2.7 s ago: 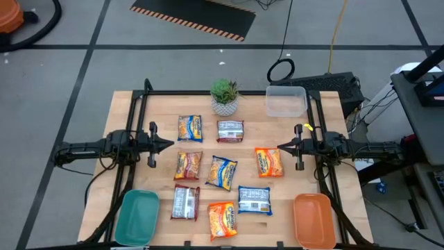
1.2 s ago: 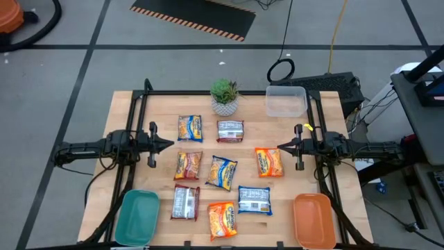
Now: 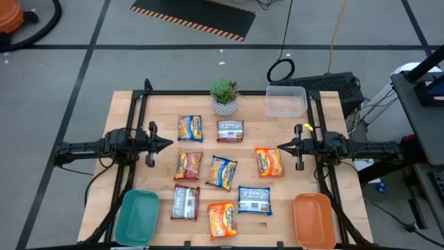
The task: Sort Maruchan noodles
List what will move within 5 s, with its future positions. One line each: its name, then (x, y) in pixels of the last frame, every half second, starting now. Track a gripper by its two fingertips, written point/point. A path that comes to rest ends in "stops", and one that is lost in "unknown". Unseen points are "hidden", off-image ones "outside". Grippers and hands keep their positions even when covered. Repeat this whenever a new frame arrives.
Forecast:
orange noodle packet: (269, 162) (269, 162) (269, 162) (269, 162) (269, 162) (269, 162) (269, 162) (269, 162) (269, 162) (265, 159) (262, 156)
robot's left gripper: (173, 143)/(173, 143) (173, 143)/(173, 143) (184, 144)/(184, 144) (195, 144)/(195, 144) (196, 132)/(196, 133) stops
robot's right gripper: (277, 148)/(277, 148) (277, 148)/(277, 148) (277, 148)/(277, 148) (278, 141)/(278, 141) (273, 140)/(273, 140) (271, 140)/(272, 138) (276, 142)/(280, 140) (278, 144)/(283, 142) (275, 150)/(279, 149) (274, 152)/(276, 151) (266, 146)/(266, 146)

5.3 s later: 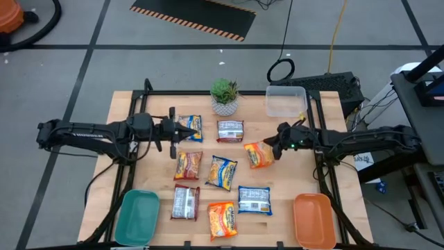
orange noodle packet: (259, 154) (251, 133) (245, 133) (238, 141) (236, 143) (231, 147) (231, 150) (229, 158) (205, 159) (184, 166) (169, 175)
robot's left gripper: (198, 132)/(198, 133) (209, 138)/(210, 147) (217, 139)/(218, 155) (223, 139)/(226, 157) (228, 140)/(231, 157) (230, 139)/(231, 157) (231, 144)/(231, 154) (231, 151)/(230, 157) (211, 153)/(210, 159) (178, 161)/(175, 167) (169, 174)/(166, 180)
robot's right gripper: (264, 139)/(264, 139) (258, 130)/(258, 130) (251, 130)/(251, 130) (249, 135)/(249, 135) (244, 138)/(244, 138) (238, 142)/(238, 142) (238, 142)/(238, 142) (240, 143)/(240, 138) (255, 149)/(254, 138) (254, 153)/(253, 142) (255, 158)/(253, 147)

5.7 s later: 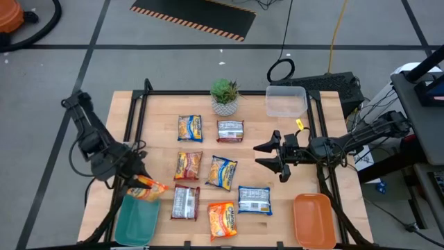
orange noodle packet: (148, 189) (146, 192) (142, 199) stops
robot's left gripper: (153, 183)/(151, 189) (150, 185)/(148, 191) (145, 194)/(143, 200) (143, 197)/(141, 203) (145, 186)/(143, 196) (145, 171)/(145, 184) (151, 153)/(152, 165) (162, 152)/(163, 165) (167, 148)/(170, 162) stops
robot's right gripper: (255, 159)/(254, 148) (255, 159)/(254, 148) (256, 160)/(254, 150) (256, 160)/(254, 149) (256, 159)/(254, 149) (254, 155)/(254, 145) (234, 179)/(234, 169) (231, 202)/(232, 192) (231, 210)/(232, 201) stops

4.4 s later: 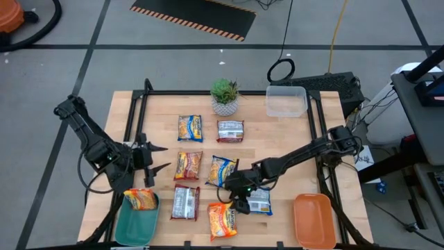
orange noodle packet: (222, 220) (221, 222) (224, 222) (227, 221) (227, 221) (227, 221) (226, 223) (227, 224) (224, 218) (222, 207) (220, 193)
robot's right gripper: (229, 208)/(229, 199) (230, 209)/(231, 202) (229, 206)/(229, 204) (225, 201)/(225, 201) (225, 198)/(225, 198) (228, 205)/(229, 199) (225, 214)/(226, 208) (224, 210)/(225, 208) (223, 204)/(223, 204) (220, 189)/(220, 189) (223, 171)/(223, 171)

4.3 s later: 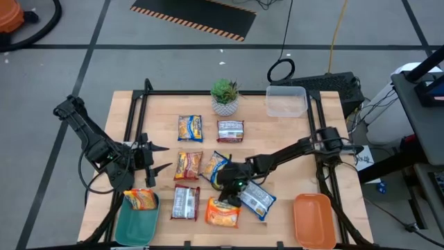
orange noodle packet: (223, 212) (221, 199) (219, 185) (217, 172) (217, 172) (217, 172) (216, 172) (209, 172) (203, 173) (189, 178) (164, 192)
robot's left gripper: (170, 149)/(173, 163) (170, 150)/(174, 163) (189, 155)/(192, 169) (203, 161)/(204, 173) (208, 162)/(208, 177) (215, 166)/(213, 182) (217, 166)/(217, 176) (217, 170)/(216, 174) (206, 176)/(204, 180) (180, 170)/(179, 175) (151, 184)/(150, 189)
robot's right gripper: (219, 198)/(219, 198) (222, 173)/(222, 173) (223, 168)/(223, 168) (223, 167)/(223, 167) (224, 167)/(224, 167) (223, 167)/(223, 167) (223, 167)/(223, 167) (222, 168)/(222, 166) (232, 172)/(232, 167) (240, 173)/(241, 168) (241, 172)/(242, 167)

